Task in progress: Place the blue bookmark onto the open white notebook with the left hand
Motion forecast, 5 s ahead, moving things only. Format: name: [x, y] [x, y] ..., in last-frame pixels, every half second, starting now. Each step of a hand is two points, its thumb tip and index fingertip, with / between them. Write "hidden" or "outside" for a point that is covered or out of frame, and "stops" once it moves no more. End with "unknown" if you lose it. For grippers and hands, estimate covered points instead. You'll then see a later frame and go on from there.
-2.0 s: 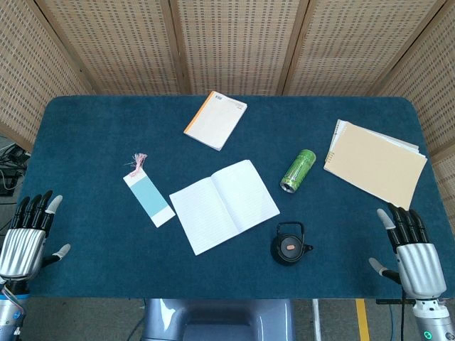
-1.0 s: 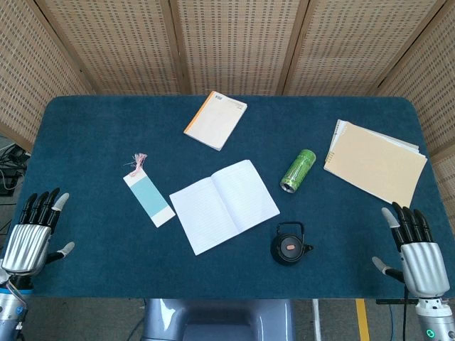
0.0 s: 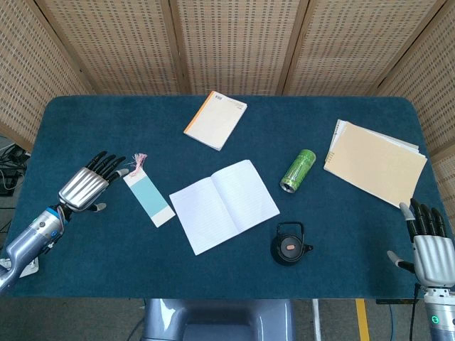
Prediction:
blue bookmark with pink tassel: [149, 198] [149, 198] [149, 198] [149, 198] [149, 198] [149, 198] [148, 199] [152, 199] [169, 199] [193, 205] [207, 211]
left robot hand: [105, 205]/[128, 171] [123, 206]/[146, 180] [132, 209]/[156, 185] [137, 207]/[161, 185] [139, 207]/[164, 188] [139, 208]/[164, 189] [140, 209]/[162, 191] [143, 209]/[166, 191] [159, 210]/[183, 194] [185, 214]/[209, 203] [200, 218]/[223, 208]
right robot hand: [389, 252]/[401, 204] [393, 251]/[407, 203] [396, 250]/[411, 202] [397, 250]/[412, 202] [398, 250]/[413, 202] [397, 250]/[412, 202] [397, 250]/[412, 202] [397, 250]/[412, 202] [397, 250]/[413, 202] [398, 249]/[416, 202] [400, 249]/[417, 201]

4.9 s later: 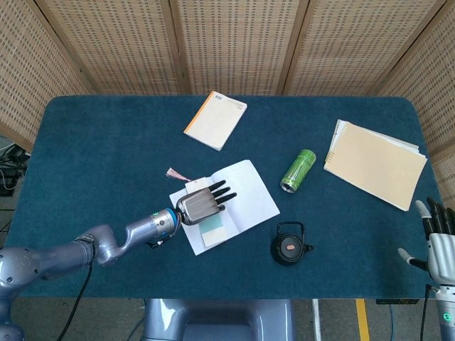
blue bookmark with pink tassel: [206, 211] [209, 210] [213, 209] stops
left robot hand: [199, 218]/[223, 209] [203, 216]/[226, 206] [207, 215]/[230, 206] [208, 215]/[232, 205] [202, 216]/[232, 203] [193, 220]/[225, 209] [192, 222]/[220, 213] [193, 221]/[221, 211] [192, 222]/[219, 212] [192, 223]/[219, 213] [192, 221]/[221, 209]

